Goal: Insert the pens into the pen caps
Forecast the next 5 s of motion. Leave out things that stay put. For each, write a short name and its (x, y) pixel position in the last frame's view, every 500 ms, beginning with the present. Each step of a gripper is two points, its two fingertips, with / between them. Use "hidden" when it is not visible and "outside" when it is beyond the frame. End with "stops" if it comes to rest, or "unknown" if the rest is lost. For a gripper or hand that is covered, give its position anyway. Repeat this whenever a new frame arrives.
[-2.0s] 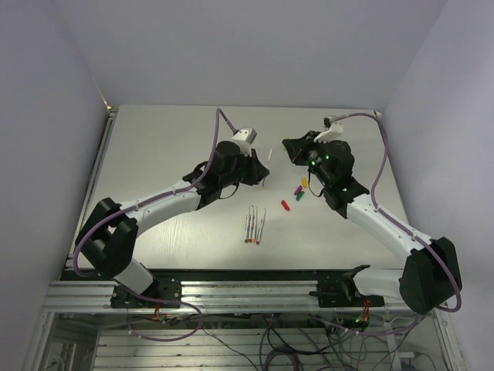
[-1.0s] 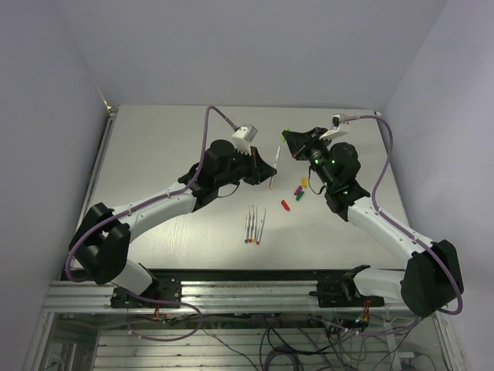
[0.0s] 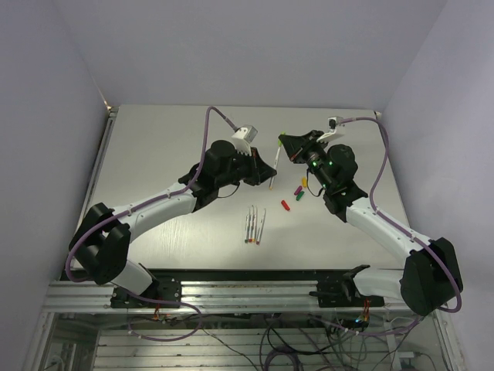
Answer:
white pen with light green tip: (275, 167) (275, 168) (274, 169) (273, 169) (273, 169) (270, 170) (266, 170) (262, 168) (256, 163) (249, 164) (238, 165)
light green pen cap: (281, 139) (281, 141) (281, 141) (280, 144) (277, 146) (272, 151) (268, 152) (262, 150) (255, 144) (249, 146) hidden
robot's left gripper: (275, 172)/(275, 172) (274, 173)/(274, 173) (274, 173)/(274, 173) (274, 173)/(274, 173) (273, 172)/(273, 172) (271, 172)/(271, 172) (267, 171)/(267, 171) (263, 168)/(263, 168) (257, 165)/(257, 165) (249, 169)/(249, 169) (239, 164)/(239, 164)
robot's right gripper: (282, 136)/(283, 136) (282, 137)/(283, 138) (282, 137)/(283, 138) (281, 140)/(282, 140) (278, 142)/(279, 143) (272, 149)/(273, 149) (267, 150)/(269, 150) (262, 149)/(264, 149) (255, 144)/(263, 144) (271, 127)/(287, 128) (284, 150)/(300, 152)

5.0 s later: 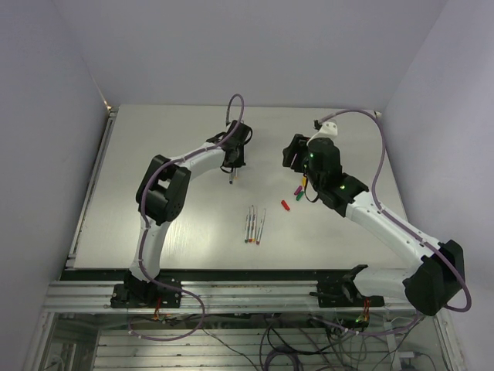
robot's left gripper: (238, 165)/(238, 165) (238, 168)/(238, 168) (240, 172)/(243, 172) (238, 171)/(248, 171) (240, 160)/(252, 161) (236, 210)/(245, 214) (241, 220)/(248, 223) (242, 223)/(248, 226) (241, 225)/(246, 228) (238, 227)/(242, 229) (241, 225)/(242, 225)
robot's right gripper: (285, 150)/(300, 152) (285, 152)/(300, 155) (283, 153)/(298, 156) (283, 154)/(298, 157) (289, 155)/(305, 158) (298, 170)/(313, 175) stops

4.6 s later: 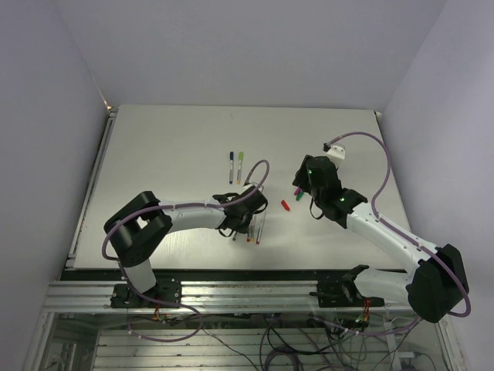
white pen with dark green tip: (242, 223) (240, 216) (238, 209) (238, 203) stops
robot's left gripper: (238, 226)/(243, 227) (242, 225)/(242, 225) (234, 221)/(234, 221) (238, 203)/(238, 203) stops
robot's right gripper: (298, 173)/(312, 177) (300, 172)/(314, 177) (312, 184)/(318, 186) (302, 194)/(310, 197) (299, 193)/(307, 195) stops

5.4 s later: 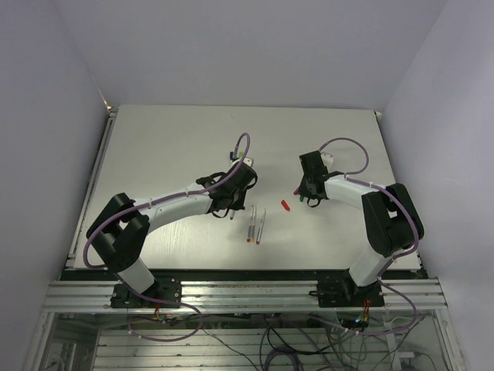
white pen with dark green tip: (239, 201) (244, 197) (268, 180) (286, 172) stops
dark green pen cap: (303, 197) (305, 195) (303, 159) (301, 144) stops
robot's left gripper: (238, 202)/(238, 202) (242, 200)/(242, 200) (272, 177)/(272, 177) (286, 174)/(286, 174) stops
robot's right gripper: (303, 194)/(305, 194) (308, 192)/(309, 193) (305, 150)/(306, 151) (304, 137)/(306, 137) (302, 135)/(303, 135) stops

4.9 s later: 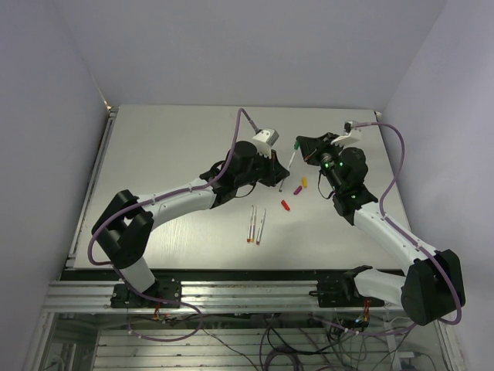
white pen with dark green tip: (288, 171) (288, 171) (287, 171) (286, 169) (282, 173) (279, 172) (275, 170) (272, 167) (259, 167) (245, 166) (247, 168)
dark green pen cap: (297, 145) (296, 145) (296, 146) (293, 148) (286, 155) (282, 154) (278, 152) (275, 149) hidden hidden hidden
robot's left gripper: (288, 173)/(288, 173) (288, 173)/(288, 173) (288, 173)/(288, 173) (287, 171)/(287, 171) (283, 172)/(283, 172) (280, 170)/(280, 170) (276, 168)/(276, 168) (273, 167)/(273, 167) (267, 159)/(267, 159) (245, 167)/(245, 167) (247, 169)/(247, 169)
robot's right gripper: (300, 137)/(301, 138) (300, 138)/(301, 138) (299, 139)/(300, 139) (296, 142)/(297, 142) (287, 150)/(288, 150) (283, 149)/(284, 149) (277, 147)/(279, 147) (280, 130)/(290, 131) (300, 136)/(312, 139) (301, 148)/(312, 151) (300, 153)/(310, 156)

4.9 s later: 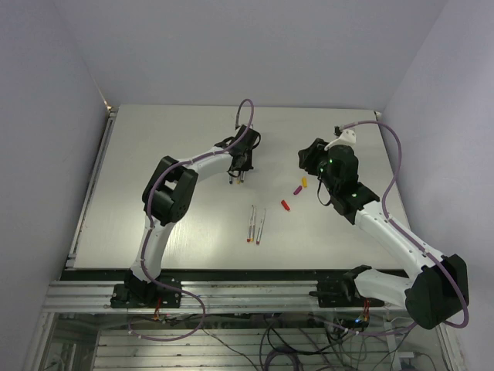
white pen with red tip: (251, 223) (251, 223) (251, 223) (251, 223) (251, 223) (251, 223) (251, 223) (249, 223) (244, 222) (241, 220) (241, 218)
robot's left gripper: (246, 168)/(246, 168) (253, 171)/(253, 171) (252, 171)/(259, 170) (250, 158)/(259, 159) (241, 197)/(250, 199) (241, 217)/(249, 221) (244, 221)/(252, 225) (244, 224)/(251, 228) (240, 222)/(245, 224) (239, 224)/(239, 224) (239, 224)/(239, 224)
robot's right gripper: (301, 151)/(311, 154) (300, 155)/(309, 158) (299, 159)/(308, 161) (296, 156)/(317, 163) (305, 159)/(324, 168) (307, 169)/(324, 177) (308, 170)/(325, 178) (308, 170)/(325, 178) (307, 172)/(324, 180) (305, 173)/(322, 180) (301, 181)/(308, 182)

